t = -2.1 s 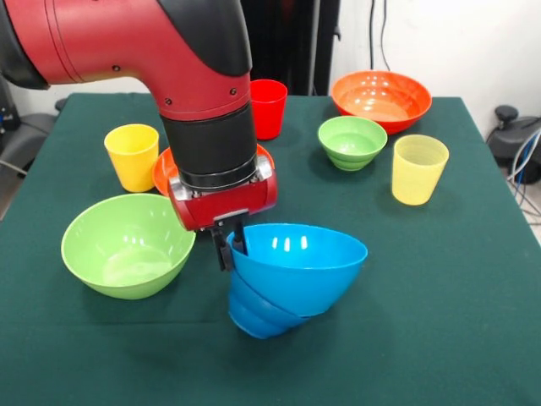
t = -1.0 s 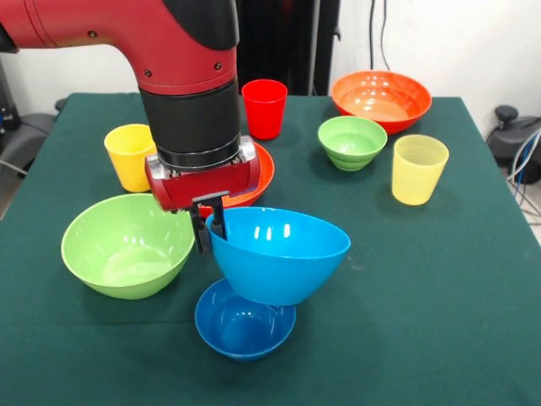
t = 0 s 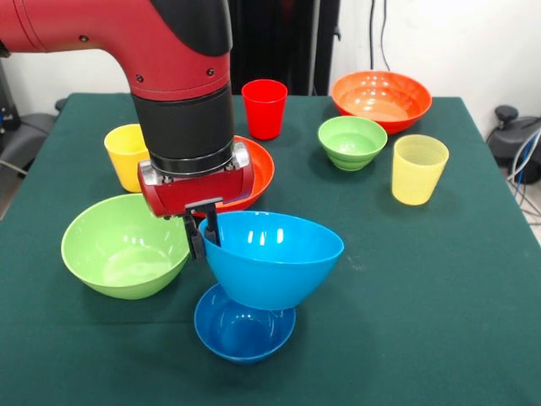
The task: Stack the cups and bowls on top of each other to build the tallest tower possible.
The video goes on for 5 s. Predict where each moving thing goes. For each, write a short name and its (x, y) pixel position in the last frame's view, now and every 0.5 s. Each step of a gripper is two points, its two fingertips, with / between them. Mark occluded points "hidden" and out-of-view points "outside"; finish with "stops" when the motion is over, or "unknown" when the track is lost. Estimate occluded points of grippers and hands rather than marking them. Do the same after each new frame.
large blue bowl: (271, 259) (272, 258) (272, 258) (269, 258) (259, 256) (252, 255) (269, 263) (288, 271) (285, 275) (287, 271) (311, 227)
small blue bowl: (245, 322) (245, 322) (245, 322) (247, 323) (252, 327) (260, 331) (261, 329) (265, 321) (265, 326) (260, 331) (261, 330)
robot gripper: (199, 258)/(216, 252) (200, 259)/(216, 253) (200, 259)/(216, 253) (197, 259)/(214, 253) (188, 258)/(204, 252) (183, 261)/(198, 254) (204, 273)/(219, 265) (221, 282)/(237, 272) (216, 286)/(233, 277) (215, 278)/(233, 272) (239, 239)/(255, 233)

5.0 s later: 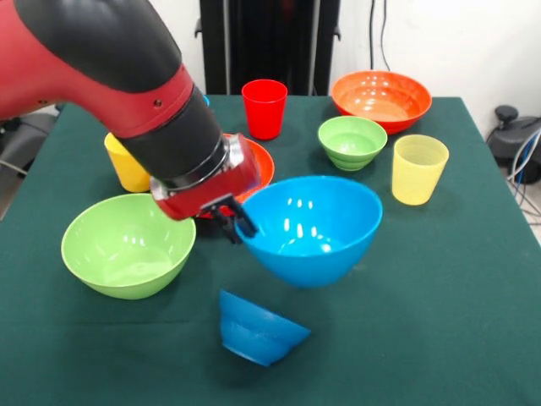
large blue bowl: (309, 230) (329, 202) (345, 234) (347, 248) stops
robot gripper: (237, 242)/(253, 235) (260, 217)/(277, 210) (278, 222)/(315, 201) (287, 224)/(327, 201) (269, 230)/(311, 209) (224, 248)/(272, 229) (194, 272)/(248, 254) (189, 294)/(246, 277) (219, 301)/(273, 285) (211, 304)/(262, 289) (188, 306)/(239, 293)

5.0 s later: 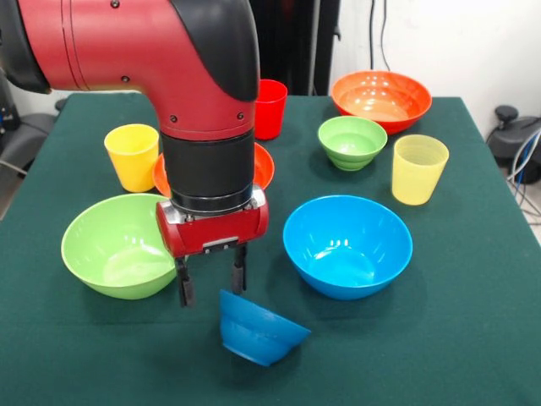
small blue bowl: (261, 330) (261, 330) (261, 330) (261, 330) (261, 330) (262, 329) (267, 324) (270, 317) (281, 307) (269, 310) (262, 300)
robot gripper: (188, 306)/(239, 293) (190, 307)/(241, 294) (190, 307)/(242, 294) (192, 308)/(243, 295) (196, 310)/(245, 297) (203, 314)/(251, 300) (218, 317)/(263, 303) (224, 319)/(268, 304) (228, 317)/(252, 309) (214, 314)/(233, 308) (211, 294)/(229, 288)

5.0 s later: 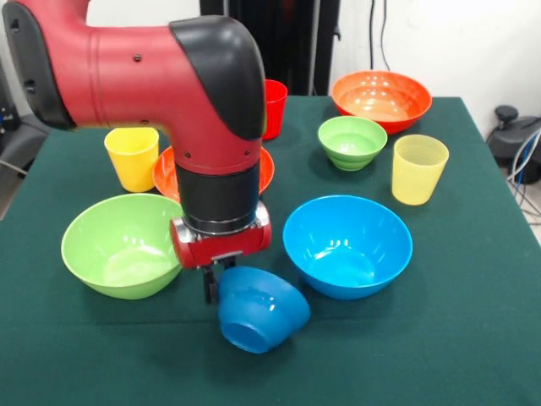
large blue bowl: (347, 247) (356, 227) (355, 228) (355, 228) (334, 222) (316, 220) (314, 218) (316, 217) (321, 216) (326, 216) (330, 216)
small blue bowl: (262, 310) (258, 210) (265, 170) (287, 191) (278, 226) (254, 241) (246, 243) (247, 241) (261, 234) (284, 224) (294, 217)
robot gripper: (211, 304)/(229, 298) (213, 207)/(228, 200) (222, 175)/(237, 168) (242, 199)/(257, 192) (232, 234)/(247, 228) (207, 245)/(223, 240) (198, 247)/(214, 242) (200, 244)/(216, 239) (215, 236)/(230, 231) (237, 226)/(252, 221) (249, 221)/(263, 215)

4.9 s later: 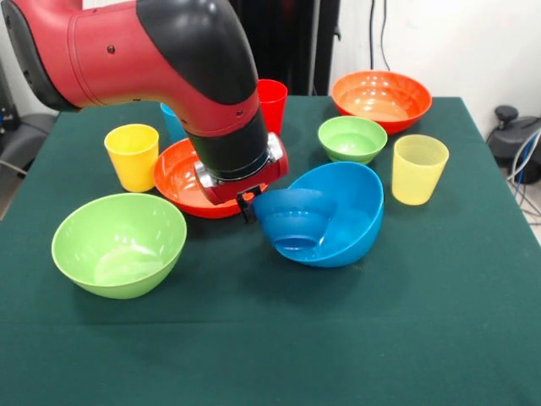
large blue bowl: (330, 216) (336, 217) (358, 223) (358, 223) (380, 222) stops
small blue bowl: (295, 218) (284, 211) (246, 193) (259, 195) (309, 191) (306, 169) (301, 148) (297, 135) (297, 133) (304, 157) (311, 177)
robot gripper: (249, 222)/(264, 216) (238, 215)/(253, 209) (200, 196)/(216, 189) (215, 199)/(230, 192) (264, 199)/(278, 193) (264, 174)/(278, 169) (261, 151)/(275, 146) (258, 138)/(271, 133) (258, 136)/(271, 131) (252, 138)/(277, 128) (249, 142)/(282, 127)

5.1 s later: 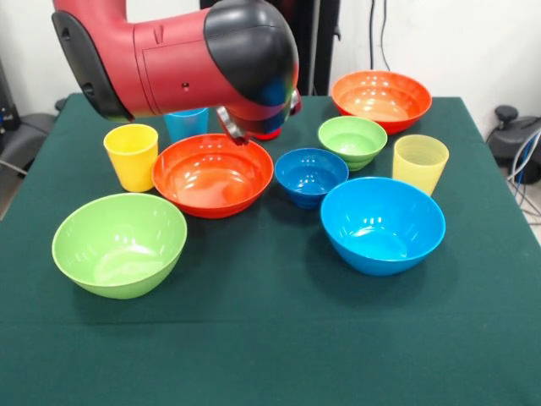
robot gripper: (249, 142)/(282, 128) (253, 178)/(290, 159) (243, 246)/(292, 223) (261, 249)/(312, 223) (330, 226)/(375, 197) (366, 222)/(407, 193) (365, 225)/(403, 199) (342, 229)/(379, 205) (325, 233)/(362, 210) (320, 234)/(357, 212) (315, 235)/(353, 212)

